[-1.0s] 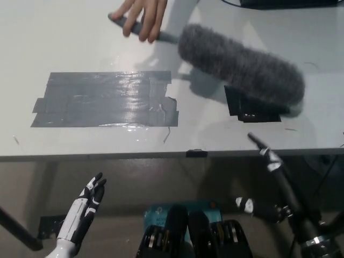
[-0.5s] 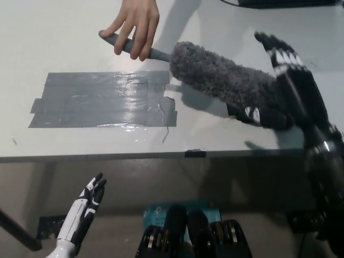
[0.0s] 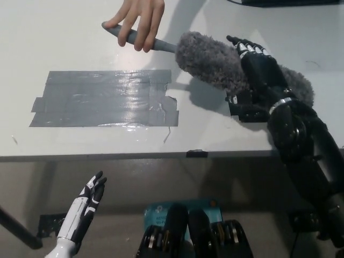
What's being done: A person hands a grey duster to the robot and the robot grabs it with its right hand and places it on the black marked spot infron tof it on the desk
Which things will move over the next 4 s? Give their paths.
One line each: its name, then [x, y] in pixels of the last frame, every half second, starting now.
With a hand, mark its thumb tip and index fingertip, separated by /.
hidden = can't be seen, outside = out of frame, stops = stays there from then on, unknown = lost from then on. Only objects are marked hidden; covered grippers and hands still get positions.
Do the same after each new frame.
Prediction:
grey fluffy duster: [227, 66] [223, 67] [235, 46] [266, 31] [263, 83] [262, 101] [261, 108] [259, 108] [255, 108]
left robot hand: [105, 179]/[102, 172] [106, 175]/[102, 168] [107, 175]/[103, 168] [107, 173]/[104, 166] [107, 175]/[104, 168] [107, 175]/[104, 168] [107, 174]/[104, 167] [109, 179]/[105, 172] [111, 188]/[107, 181]
right robot hand: [227, 99]/[228, 37] [231, 99]/[234, 56] [245, 73]/[241, 10] [279, 56]/[270, 2] [267, 97]/[257, 53] [259, 63]/[260, 16] [279, 22]/[296, 0] [276, 101]/[298, 58] [239, 222]/[252, 145]
human hand: [105, 26]/[121, 45] [111, 20]/[127, 41] [113, 0]/[128, 10] outside outside outside outside outside outside

